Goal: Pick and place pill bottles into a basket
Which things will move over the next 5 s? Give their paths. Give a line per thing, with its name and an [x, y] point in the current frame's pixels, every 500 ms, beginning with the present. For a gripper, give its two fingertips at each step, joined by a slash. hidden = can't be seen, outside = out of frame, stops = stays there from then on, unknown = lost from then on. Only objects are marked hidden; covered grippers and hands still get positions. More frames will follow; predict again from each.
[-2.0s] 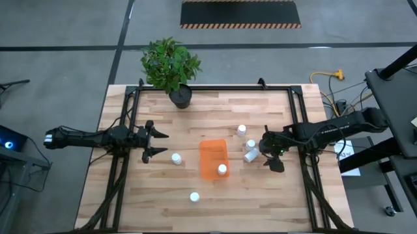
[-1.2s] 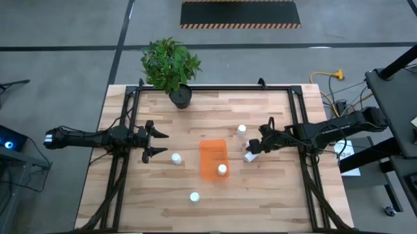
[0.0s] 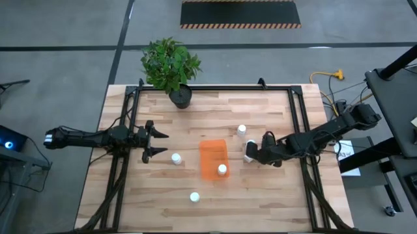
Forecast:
robot's right gripper: [248, 156]/[256, 158] [239, 146]/[247, 149] [227, 146]/[234, 150] [258, 157]/[265, 164] [256, 152]/[263, 160] [254, 151]/[260, 159] [253, 152]/[259, 160] [255, 152]/[261, 159] [255, 149]/[261, 156] stops

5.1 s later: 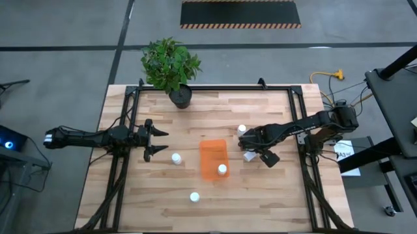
robot's right gripper: [254, 149]/[260, 156] [253, 149]/[259, 156] [252, 149]/[257, 156] [252, 149]/[257, 156] [252, 149]/[257, 156] [249, 149]/[254, 157] [249, 149]/[254, 157] [248, 149]/[254, 156] [249, 149]/[255, 156] [252, 147]/[258, 154] [244, 140]/[250, 147]

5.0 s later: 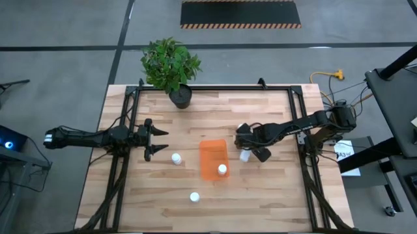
robot's right gripper: [244, 140]/[250, 147] [248, 147]/[254, 154] [249, 152]/[255, 159] [257, 156]/[264, 161] [259, 162]/[263, 155] [257, 162]/[259, 154] [247, 159]/[255, 156] [245, 155]/[254, 156] [242, 153]/[251, 154] stops

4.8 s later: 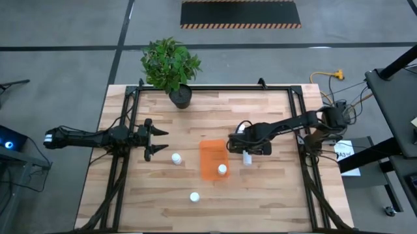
white pill bottle: [247, 157] [248, 159] [248, 159] hidden hidden hidden hidden [223, 157] [222, 167] [232, 162] [245, 146]
robot's right gripper: [242, 152]/[251, 152] [243, 152]/[251, 153] [244, 153]/[249, 153] [235, 150]/[240, 150] [231, 142]/[236, 140] [219, 151]/[222, 147] [228, 158]/[228, 153] [220, 154]/[220, 149] [216, 161]/[216, 156] [227, 158]/[227, 153] [245, 143]/[246, 140]

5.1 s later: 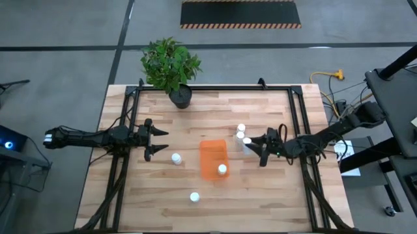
white pill bottle: [247, 146] [246, 150] [243, 153] [240, 156] [238, 158] [237, 161] [238, 164] stops
robot's right gripper: [246, 143]/[247, 140] [244, 148]/[246, 144] [241, 151]/[242, 147] [239, 154]/[240, 150] [236, 158]/[236, 153] [235, 161]/[236, 156] [236, 164]/[236, 156] [237, 170]/[236, 161] [237, 171]/[236, 159] [242, 174]/[240, 159] [242, 170]/[242, 156]

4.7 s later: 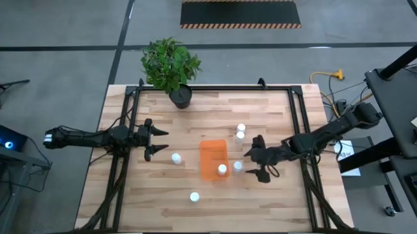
white pill bottle: [238, 167] [238, 167] [238, 167] [237, 167] [237, 166] [237, 165] [235, 162] [234, 159] [227, 155] [220, 155] [220, 157]
robot's right gripper: [245, 171]/[244, 157] [239, 171]/[239, 157] [237, 173]/[237, 159] [236, 170]/[237, 156] [237, 170]/[237, 157] [237, 169]/[237, 159] [237, 167]/[237, 161] [235, 160]/[235, 154] [227, 154]/[227, 149] [220, 157]/[220, 151] [218, 160]/[218, 155]

